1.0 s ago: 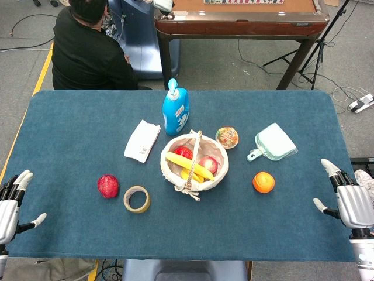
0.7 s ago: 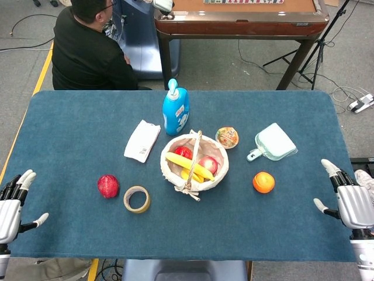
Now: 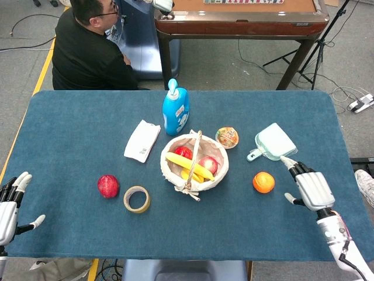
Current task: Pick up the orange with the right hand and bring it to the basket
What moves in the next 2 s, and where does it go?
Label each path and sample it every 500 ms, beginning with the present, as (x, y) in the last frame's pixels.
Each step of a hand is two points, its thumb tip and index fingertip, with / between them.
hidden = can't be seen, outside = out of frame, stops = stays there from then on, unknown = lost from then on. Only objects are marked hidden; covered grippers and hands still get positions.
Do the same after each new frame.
orange: (264, 182) (264, 182) (260, 181) (244, 166) (221, 156)
left robot hand: (44, 216)/(30, 176) (43, 217)/(29, 177) (43, 217)/(29, 177) (41, 217)/(27, 177) (39, 218)/(23, 178)
right robot hand: (286, 194)/(281, 157) (275, 196)/(265, 164) (265, 190)/(258, 167) (250, 177)/(244, 153) (229, 168)/(220, 140)

